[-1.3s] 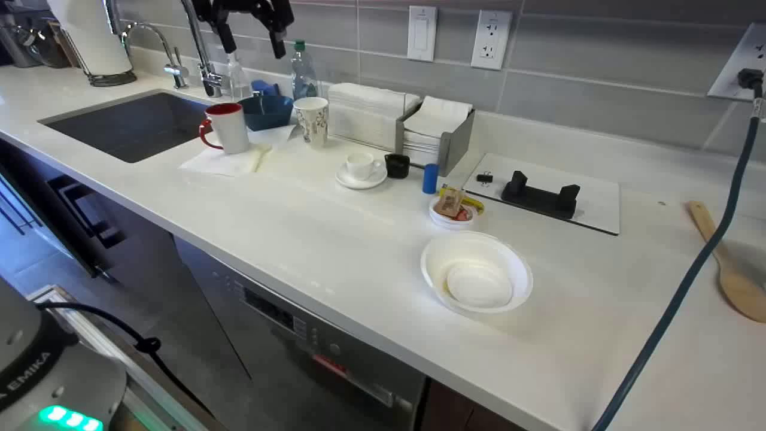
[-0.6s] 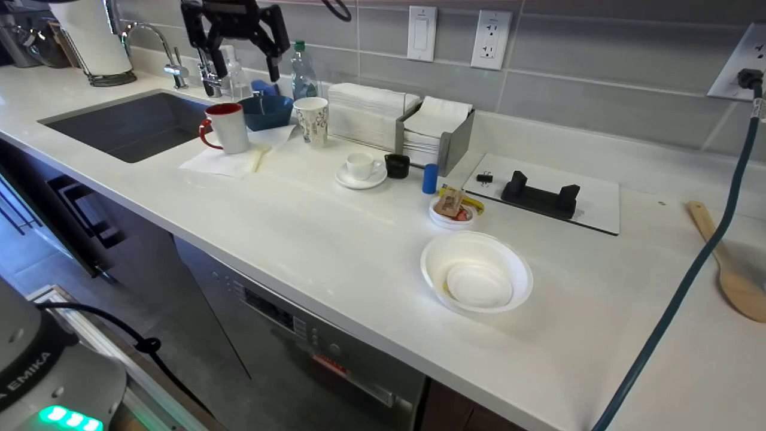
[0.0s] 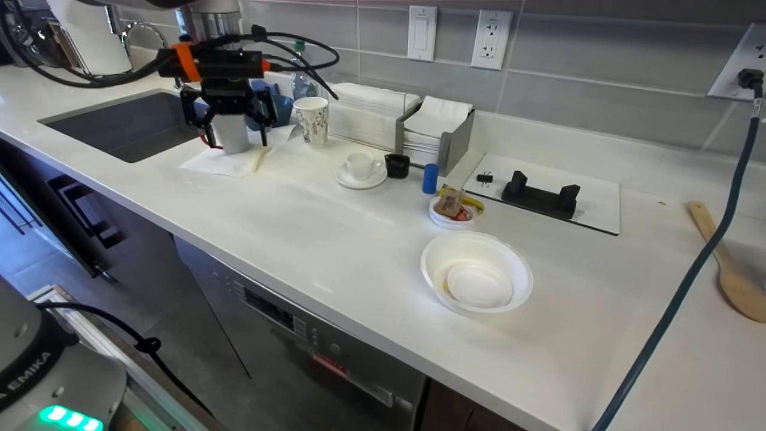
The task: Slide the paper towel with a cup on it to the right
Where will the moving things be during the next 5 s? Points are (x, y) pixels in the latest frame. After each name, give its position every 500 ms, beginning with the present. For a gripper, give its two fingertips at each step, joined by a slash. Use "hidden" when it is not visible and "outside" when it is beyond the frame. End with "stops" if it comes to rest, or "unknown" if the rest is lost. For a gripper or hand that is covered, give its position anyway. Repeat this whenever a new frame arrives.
white mug with red handle: (226, 128) (226, 128) (226, 128) (226, 128) (226, 128) hidden hidden hidden hidden hidden (250, 156)
white paper towel: (236, 151) (236, 151) (236, 151) (236, 151) (236, 151) (236, 151) (236, 151) (233, 156) (235, 164) (242, 174) (252, 181)
cream plastic spoon: (260, 156) (260, 156) (260, 156) (260, 156) (260, 156) (260, 156) (260, 156) (259, 160) (262, 167) (271, 177) (285, 187)
gripper: (265, 143)/(218, 145) (263, 138)/(219, 143) (252, 143)/(222, 148) (227, 144)/(219, 146) (229, 149)/(229, 149) (240, 160)/(239, 160) (240, 161)/(239, 161) (239, 165)/(239, 165) (242, 174)/(241, 174) (250, 188)/(250, 188) (267, 196)/(267, 196)

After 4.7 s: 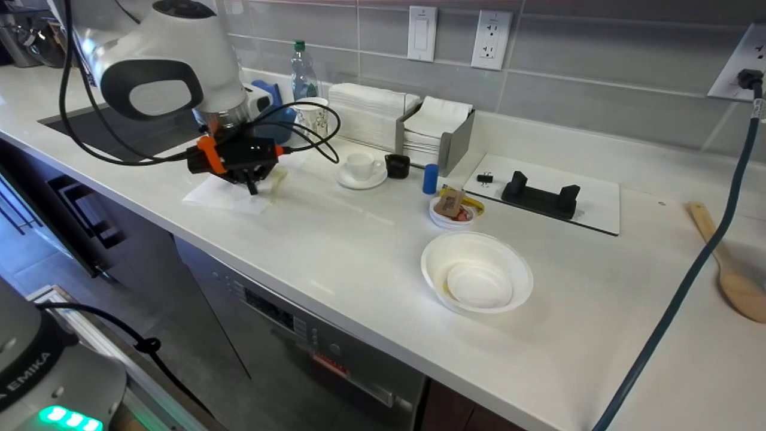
white mug with red handle: hidden (251, 156) (262, 168) (270, 176) (275, 179) stops
white paper towel: (244, 177) (256, 184) (267, 197) (274, 205) (281, 207) stops
cream plastic spoon: (274, 181) (291, 190) (304, 202) (314, 212) (322, 215) (328, 217) stops
gripper: (255, 191)/(255, 191) (271, 199)/(271, 199) (284, 211)/(284, 211) (292, 220)/(292, 220) (298, 223)/(297, 223) (307, 226)/(307, 226) (310, 225)/(304, 226) (319, 218)/(288, 223) (325, 211)/(279, 219) (332, 196)/(284, 205) (321, 145)/(270, 151)

